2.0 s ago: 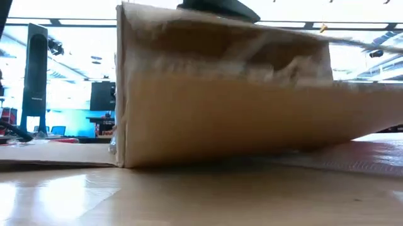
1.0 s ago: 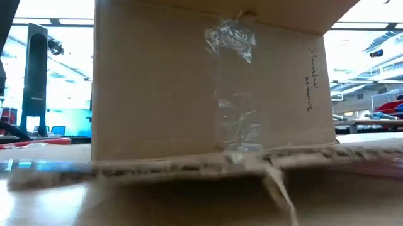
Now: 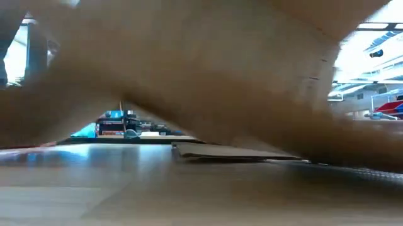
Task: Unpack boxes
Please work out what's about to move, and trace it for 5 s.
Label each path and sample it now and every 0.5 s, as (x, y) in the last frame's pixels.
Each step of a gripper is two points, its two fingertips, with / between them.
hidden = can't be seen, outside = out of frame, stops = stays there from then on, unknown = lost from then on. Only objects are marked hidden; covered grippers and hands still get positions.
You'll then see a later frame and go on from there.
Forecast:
brown cardboard box: (189, 72) (173, 95) (169, 105) (170, 107) (170, 107) (170, 107) (175, 107) (188, 107) (246, 93) (245, 97) (243, 101)
left gripper: outside outside outside outside outside outside (145, 69)/(139, 74) (154, 72)/(148, 77) (173, 82)/(165, 87) (169, 83)/(161, 88) (164, 85)/(157, 89)

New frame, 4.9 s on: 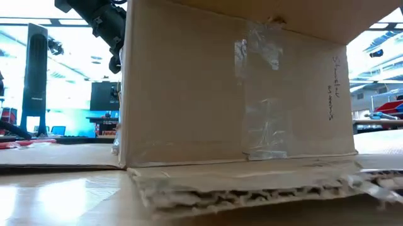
brown cardboard box: (244, 100) (238, 103) (238, 107) (238, 107) (238, 107) (231, 108) (232, 109) (249, 105) (245, 104) stops
left gripper: (165, 85)/(157, 89) (163, 73)/(155, 78) (163, 30)/(156, 36) (148, 41)/(142, 46) (118, 71)/(114, 73) (103, 87)/(100, 89) (116, 80)/(113, 86) (92, 90)/(89, 96) (43, 89)/(21, 89) outside outside

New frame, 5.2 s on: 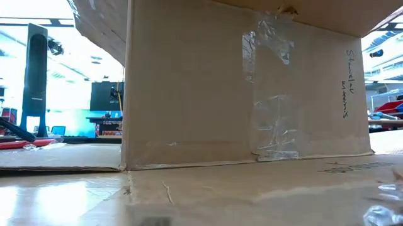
brown cardboard box: (244, 107) (246, 108) (235, 92) (223, 59) (209, 51) (188, 55) (167, 57) (153, 63) (175, 82) (186, 91) (191, 89)
right gripper: outside (339, 44)/(302, 39) (322, 22)/(302, 19) outside outside outside outside (198, 2)/(224, 5) outside outside outside

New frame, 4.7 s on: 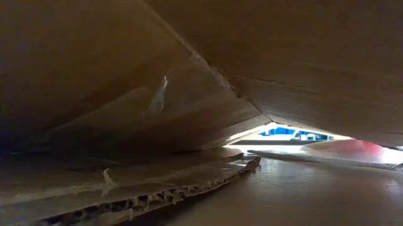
brown cardboard box: (186, 91) (195, 88) (199, 163) (201, 154) stops
left gripper: outside (176, 122)/(171, 122) (176, 127)/(170, 126) (163, 18)/(161, 18) (117, 18)/(115, 18) (123, 30)/(108, 44) (129, 42)/(101, 70) (120, 48)/(90, 86) (114, 47)/(86, 88) stops
right gripper: outside outside (291, 29)/(289, 27) (285, 6)/(283, 5) (314, 4)/(312, 3) (314, 9)/(328, 20) (315, 13)/(344, 38) (322, 10)/(356, 42) (305, 31)/(337, 67) (306, 63)/(339, 95) (313, 82)/(344, 110)

